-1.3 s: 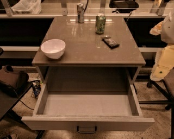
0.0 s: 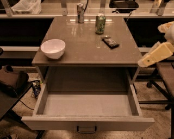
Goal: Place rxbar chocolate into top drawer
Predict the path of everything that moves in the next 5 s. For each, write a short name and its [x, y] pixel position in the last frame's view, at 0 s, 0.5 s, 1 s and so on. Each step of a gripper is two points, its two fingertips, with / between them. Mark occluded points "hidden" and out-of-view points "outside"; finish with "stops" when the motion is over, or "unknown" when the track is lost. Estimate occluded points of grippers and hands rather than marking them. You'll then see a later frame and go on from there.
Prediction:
robot gripper: [139, 65]/[142, 60] [130, 51]/[134, 48] [128, 41]/[132, 38] [122, 39]/[126, 37] [112, 38]/[115, 36] [105, 42]/[109, 40] [101, 46]/[104, 43] [100, 49]/[104, 46] [101, 50]/[105, 46] [103, 48]/[108, 44] [104, 47]/[109, 43]

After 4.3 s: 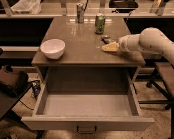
black rxbar chocolate bar: [110, 43] [109, 43] [107, 44] [104, 36] [105, 35] [105, 47] [100, 68] [96, 88] [89, 96] [81, 98] [74, 101]
robot gripper: [102, 49]/[107, 44] [104, 47]/[108, 43] [105, 46]/[110, 42] [102, 37]/[106, 33] [104, 37]/[108, 32] [105, 50]/[108, 44] [101, 72]/[104, 63] [96, 93]/[99, 83] [89, 101]/[92, 90] [82, 102]/[84, 92] [74, 104]/[78, 96]

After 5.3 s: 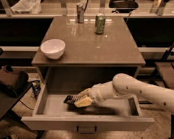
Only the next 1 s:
black rxbar chocolate bar: [74, 101] [74, 102] [77, 103]

